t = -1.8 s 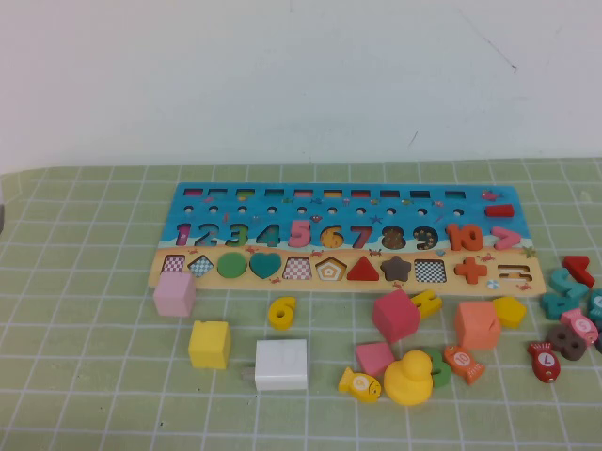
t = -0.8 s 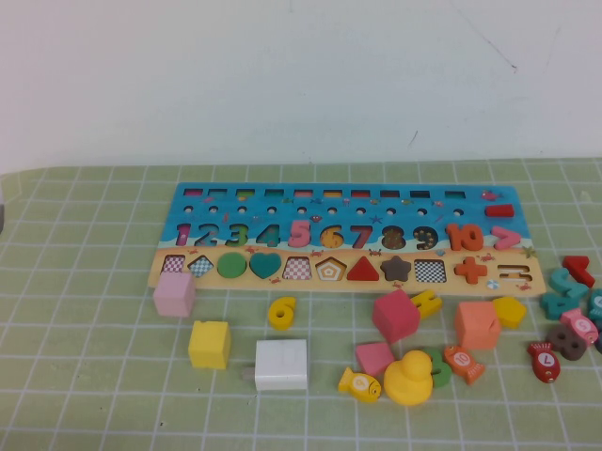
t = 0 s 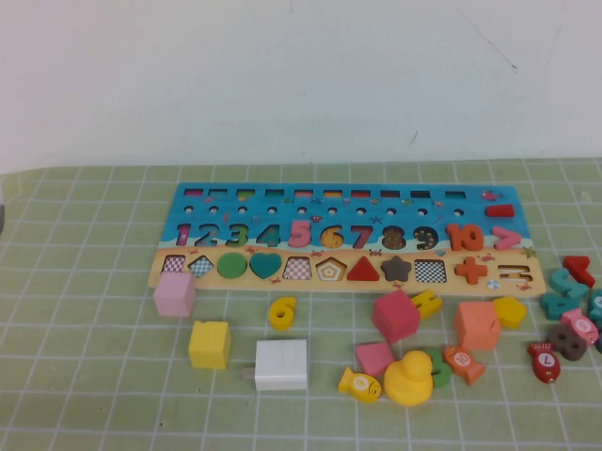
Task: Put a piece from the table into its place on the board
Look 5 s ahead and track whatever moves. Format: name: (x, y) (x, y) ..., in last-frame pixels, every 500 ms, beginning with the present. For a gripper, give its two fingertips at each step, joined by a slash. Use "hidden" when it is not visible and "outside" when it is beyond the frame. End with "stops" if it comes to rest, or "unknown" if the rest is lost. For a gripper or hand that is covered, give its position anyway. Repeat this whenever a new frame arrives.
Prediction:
yellow number 6 piece: (281, 313) (281, 313) (281, 313) (281, 313) (281, 313) (279, 312) (295, 285) (318, 253) (332, 235) stops
black robot gripper: outside outside (71, 303)/(79, 280) (189, 288)/(208, 281) (269, 301)/(294, 303) (269, 316)/(292, 320) (286, 289)/(307, 295) (307, 256)/(329, 263) (321, 236)/(344, 242) (320, 234)/(344, 241) (320, 230)/(347, 238)

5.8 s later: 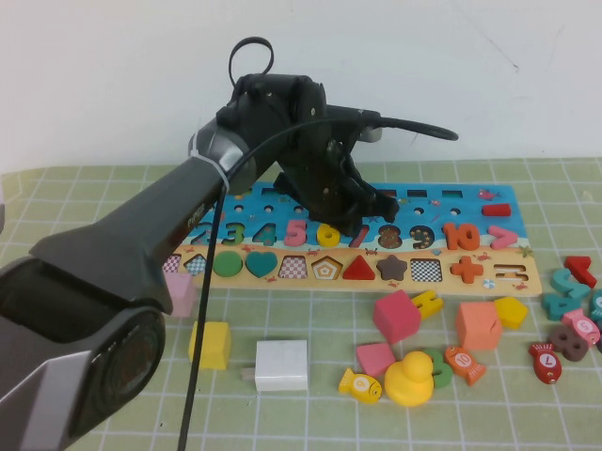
black robot gripper: (321, 225)/(353, 233) (314, 192)/(357, 187) outside outside (81, 430)/(93, 404) (33, 399)/(43, 378) outside outside outside outside outside

